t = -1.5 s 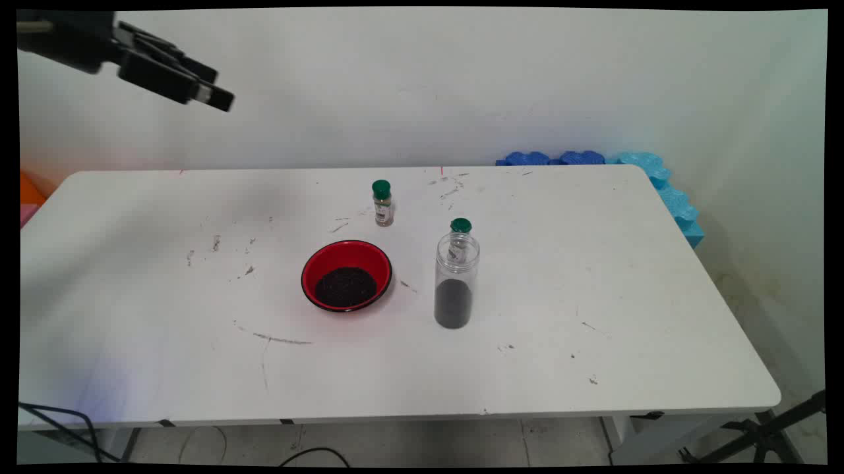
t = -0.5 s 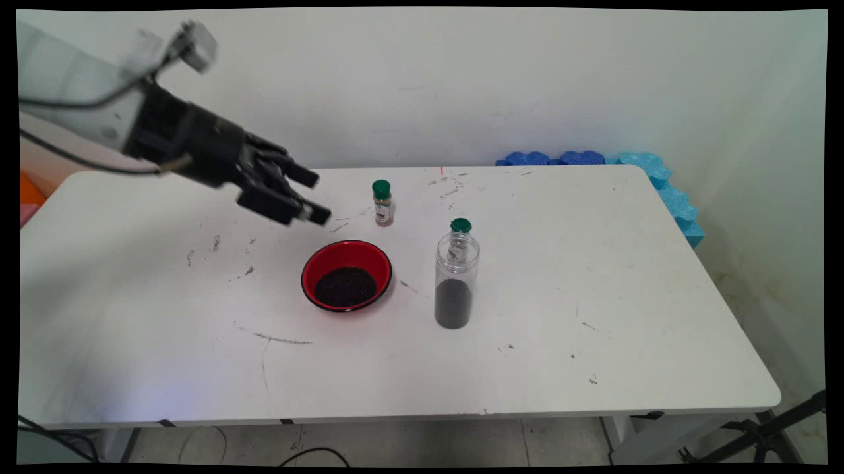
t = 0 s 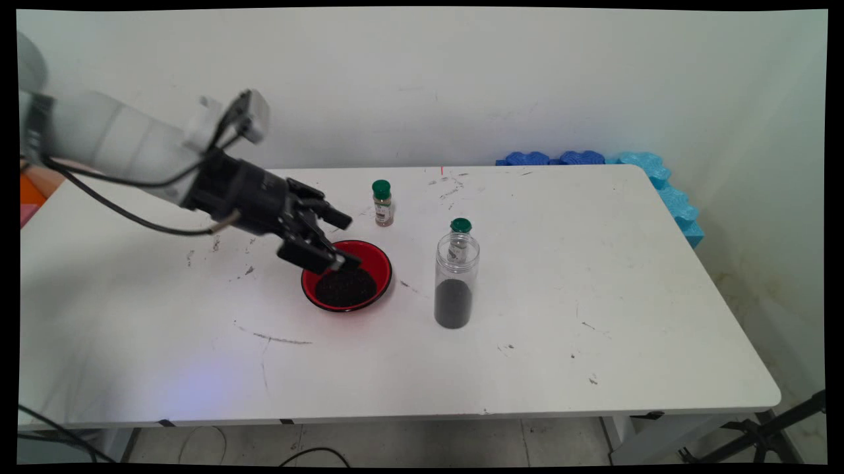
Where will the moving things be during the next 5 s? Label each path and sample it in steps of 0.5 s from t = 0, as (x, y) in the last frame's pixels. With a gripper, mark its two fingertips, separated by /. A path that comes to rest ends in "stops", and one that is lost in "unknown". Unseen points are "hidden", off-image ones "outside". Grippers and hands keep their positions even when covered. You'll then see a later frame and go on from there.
clear plastic jar: (456, 280) (456, 280) (456, 280) (456, 280) (456, 280) (457, 281) (459, 283) (452, 276) (424, 258) (390, 242) (335, 238)
black two-finger gripper: (359, 265)/(350, 222) (386, 278)/(378, 235) (414, 292)/(407, 247) (436, 298)/(430, 253) (452, 298)/(446, 255) (463, 296)/(458, 256) (470, 291)/(464, 257) (463, 283)/(456, 252) (435, 263)/(428, 233) (401, 246)/(395, 216) (344, 241)/(342, 212)

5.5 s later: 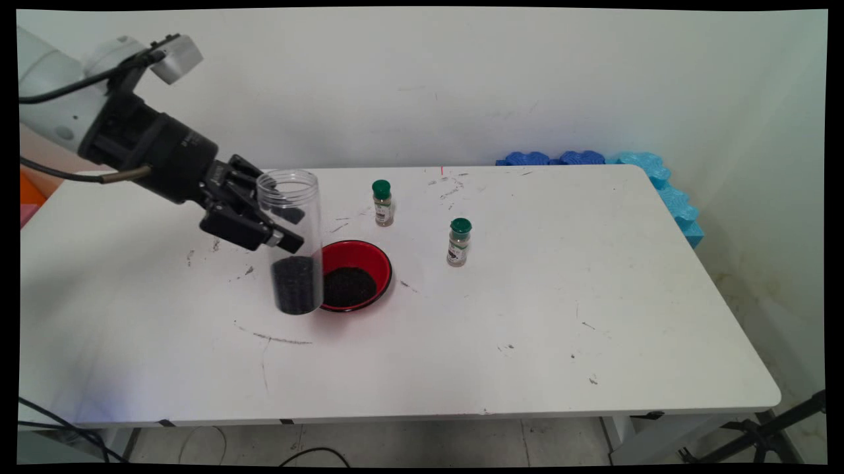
clear plastic jar: (293, 242) (282, 255) (291, 267) (306, 282) (322, 281) (333, 283) (344, 275) (355, 264) (366, 254) (374, 244) (380, 234)
black two-finger gripper: (301, 244)/(302, 216) (291, 256)/(292, 230) (302, 261)/(298, 242) (318, 266)/(306, 260) (335, 258)/(311, 270) (342, 251)/(314, 277) (349, 243)/(320, 274) (356, 234)/(326, 270) (363, 225)/(334, 266) (368, 218)/(348, 261) (372, 213)/(359, 255)

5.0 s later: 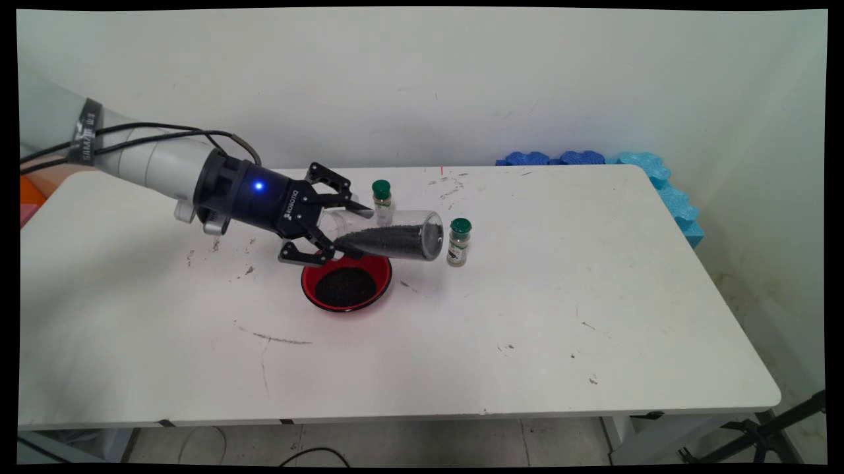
clear plastic jar: (380, 234) (387, 222) (389, 214) (392, 204) (395, 195) (396, 189) (399, 182) (401, 172) (400, 165) (396, 159) (394, 152)
black two-finger gripper: (372, 213)/(359, 255) (376, 207)/(371, 247) (377, 202)/(375, 240) (377, 194)/(378, 230) (379, 186)/(382, 222) (382, 182)/(385, 216) (385, 174)/(388, 208) (386, 168)/(390, 200) (385, 164)/(390, 196) (383, 160)/(388, 193) (381, 155)/(388, 186)

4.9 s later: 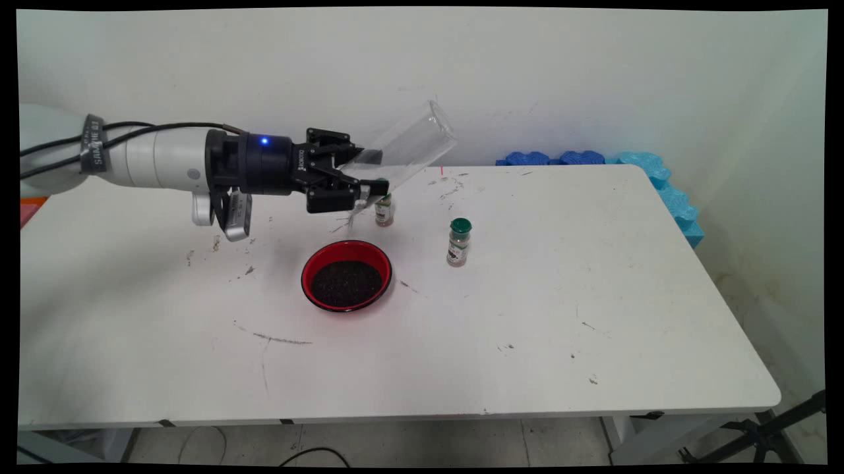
clear plastic jar: (394, 153) (394, 149) (396, 154) (397, 184) (390, 204) (382, 223) (376, 238) (376, 228) (382, 217) (390, 204) (398, 192)
black two-finger gripper: (381, 155)/(388, 187) (381, 152)/(388, 183) (382, 154)/(389, 188) (384, 171)/(383, 213) (382, 183)/(374, 223) (379, 195)/(365, 231) (378, 205)/(358, 237) (381, 199)/(364, 224) (389, 195)/(375, 210) (400, 192)/(388, 195) (410, 188)/(401, 180)

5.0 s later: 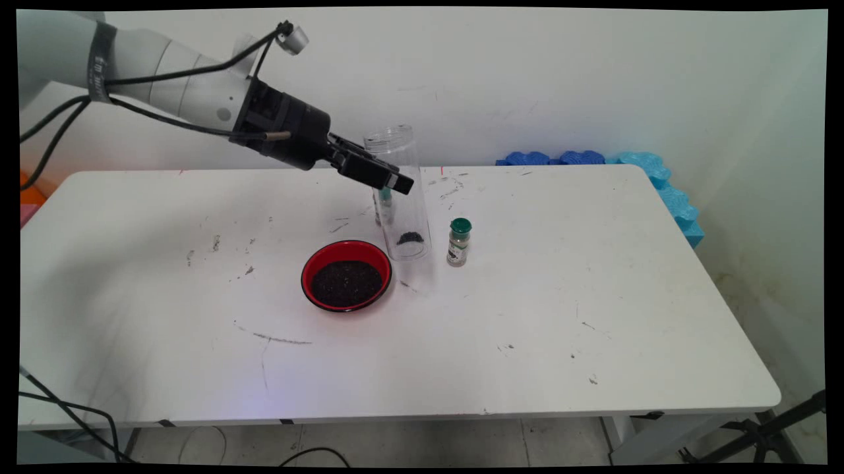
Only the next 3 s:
clear plastic jar: (398, 192) (407, 198) (415, 206) (431, 226) (451, 250) (461, 270) (466, 280)
black two-finger gripper: (410, 188)/(401, 180) (418, 200)/(410, 179) (424, 211)/(419, 181) (441, 231)/(435, 200) (462, 258)/(455, 226) (473, 278)/(466, 246) (477, 287)/(471, 257)

